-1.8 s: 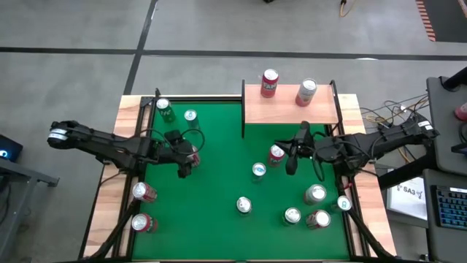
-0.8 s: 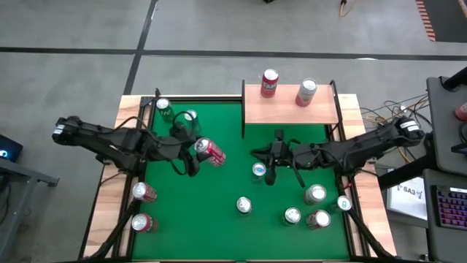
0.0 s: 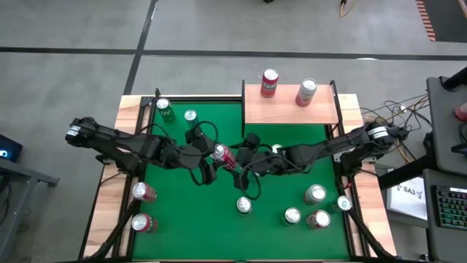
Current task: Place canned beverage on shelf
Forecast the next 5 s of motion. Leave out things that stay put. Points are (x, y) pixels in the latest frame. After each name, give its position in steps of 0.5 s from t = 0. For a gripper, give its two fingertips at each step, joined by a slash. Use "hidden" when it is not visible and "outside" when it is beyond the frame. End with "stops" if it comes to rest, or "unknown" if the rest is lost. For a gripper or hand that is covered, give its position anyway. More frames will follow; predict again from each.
red cola can: (225, 157) (225, 154) (242, 137) (264, 112) (265, 107) (259, 108) stops
robot's left gripper: (221, 144)/(226, 160) (220, 142)/(227, 161) (214, 126)/(220, 148) (207, 128)/(213, 149) (205, 129)/(210, 147) (205, 130)/(211, 148) (206, 131)/(211, 149) (206, 132)/(212, 150) (206, 132)/(212, 150) (206, 136)/(212, 154) (205, 137)/(210, 155)
robot's right gripper: (223, 166)/(229, 147) (224, 161)/(228, 146) (239, 144)/(246, 130) (258, 117)/(267, 107) (257, 112)/(267, 103) (252, 112)/(262, 104) (249, 112)/(260, 104) (250, 111)/(263, 102) (255, 106)/(269, 97) (255, 112)/(264, 100) (266, 109)/(267, 108)

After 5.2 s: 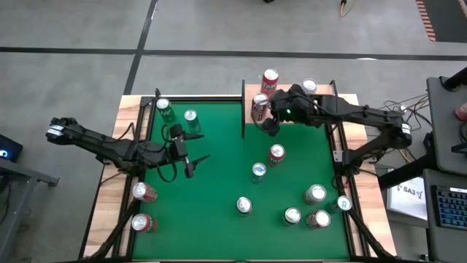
red cola can: (259, 107) (258, 107) (257, 106) (255, 105) (254, 102) (253, 100) (252, 99) (252, 97) (252, 95) stops
robot's right gripper: (268, 106)/(268, 106) (269, 101)/(269, 101) (268, 101)/(268, 101) (260, 109)/(260, 109) (260, 108)/(260, 108) (254, 102)/(254, 102) (257, 101)/(257, 101) (258, 97)/(258, 97) stops

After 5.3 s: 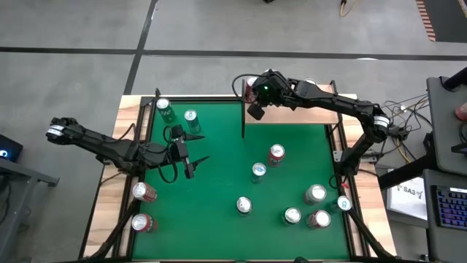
robot's left gripper: (205, 137)/(210, 155) (205, 137)/(210, 155) (205, 137)/(210, 155) (205, 137)/(210, 155) (205, 137)/(210, 155) (205, 137)/(210, 155) (205, 138)/(210, 155) (209, 142)/(214, 158) (223, 147)/(228, 163) (228, 146)/(233, 164) (228, 146)/(232, 164)
robot's right gripper: (255, 93)/(255, 93) (254, 90)/(254, 90) (256, 92)/(256, 92) (256, 88)/(256, 88) (255, 88)/(255, 88) (253, 93)/(253, 93) (253, 114)/(253, 114) (260, 126)/(260, 126) (260, 131)/(260, 131) (263, 98)/(263, 98) (262, 90)/(262, 90)

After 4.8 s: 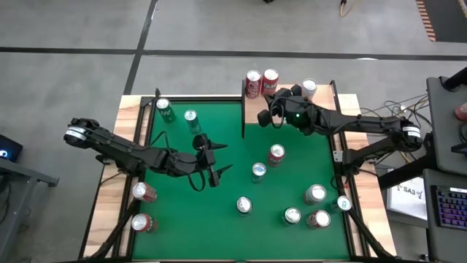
robot's left gripper: (228, 147)/(233, 164) (225, 144)/(229, 162) (220, 143)/(224, 161) (219, 144)/(223, 161) (219, 148)/(223, 165) (219, 165)/(222, 181) (230, 174)/(231, 192) (237, 186)/(237, 203) (238, 193)/(236, 211) stops
robot's right gripper: (264, 93)/(264, 93) (253, 89)/(253, 89) (249, 85)/(249, 85) (249, 85)/(249, 85) (249, 99)/(249, 99) (253, 122)/(253, 122) (254, 130)/(254, 130) (256, 135)/(256, 135) stops

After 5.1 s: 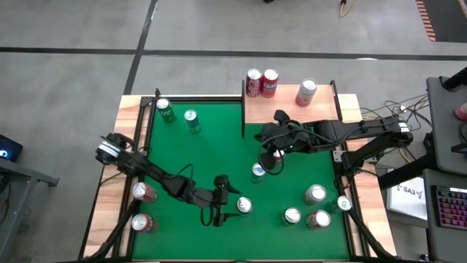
green soda can: (244, 206) (242, 201) (240, 195) (236, 187) (229, 171) (223, 159) (223, 158) (235, 134) (251, 116) (265, 111) (279, 106)
robot's left gripper: (242, 195)/(241, 215) (247, 196)/(246, 214) (247, 194)/(247, 209) (236, 174)/(237, 192) (222, 152)/(227, 169) (222, 149)/(228, 165) (222, 147)/(228, 166) (214, 141)/(220, 163) (203, 137)/(209, 159) stops
robot's right gripper: (254, 137)/(254, 137) (254, 137)/(254, 137) (254, 141)/(254, 141) (253, 157)/(253, 157) (241, 167)/(242, 155) (228, 171)/(229, 151) (223, 167)/(224, 151) (231, 145)/(235, 130) (261, 113)/(270, 103) (274, 110)/(284, 103) (274, 110)/(286, 103)

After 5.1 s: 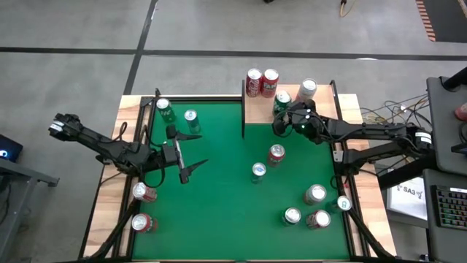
robot's right gripper: (274, 110)/(287, 103) (274, 111)/(287, 103) (275, 107)/(289, 99) (273, 103)/(286, 92) (276, 115)/(282, 111) (283, 106)/(283, 106) (287, 100)/(287, 100) (285, 101)/(285, 101) (288, 93)/(288, 93) (289, 90)/(289, 90) (282, 97)/(282, 97)

